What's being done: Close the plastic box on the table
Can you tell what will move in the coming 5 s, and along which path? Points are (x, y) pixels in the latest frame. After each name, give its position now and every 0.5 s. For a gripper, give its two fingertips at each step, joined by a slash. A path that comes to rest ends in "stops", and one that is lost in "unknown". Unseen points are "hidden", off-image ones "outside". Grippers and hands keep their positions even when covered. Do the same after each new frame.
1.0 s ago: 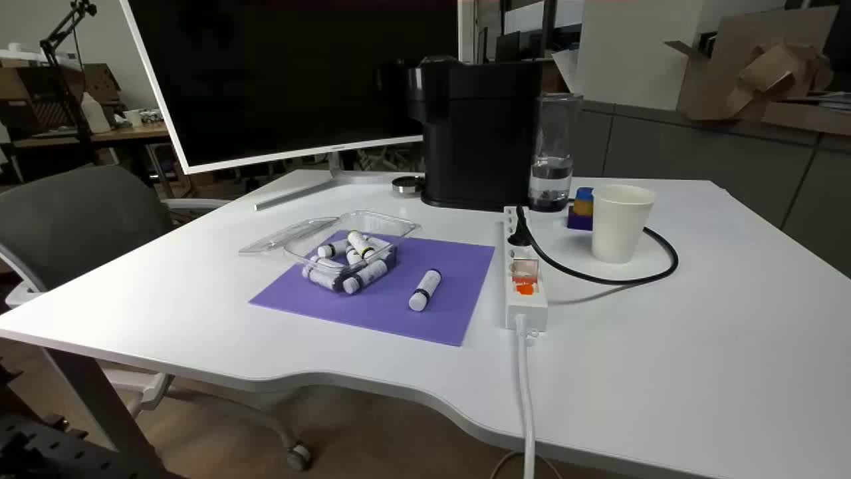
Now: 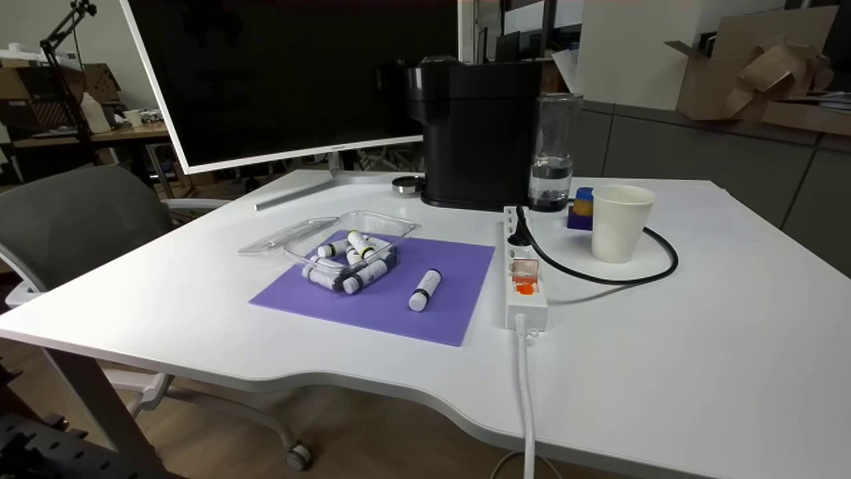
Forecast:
black robot gripper: outside (243, 89)/(324, 51) (222, 141)/(302, 106) (233, 159)/(298, 121) (254, 192)/(300, 145) (262, 224)/(305, 177) (258, 241)/(300, 195) (262, 263)/(295, 218) (271, 268)/(296, 222) (273, 255)/(295, 210) (274, 230)/(297, 184)

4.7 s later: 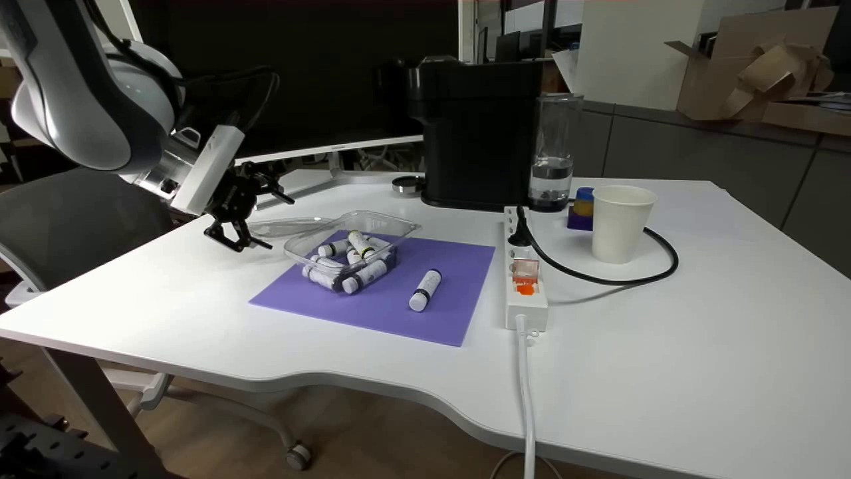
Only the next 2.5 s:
clear plastic box with hinged lid: (332, 247) (332, 235) (332, 223) (339, 220) (348, 238) (352, 249)
black robot gripper: (271, 247)/(294, 202) (275, 215)/(300, 167) (282, 184)/(308, 134) (309, 168)/(336, 120) (337, 187)/(378, 148) (332, 206)/(385, 181)

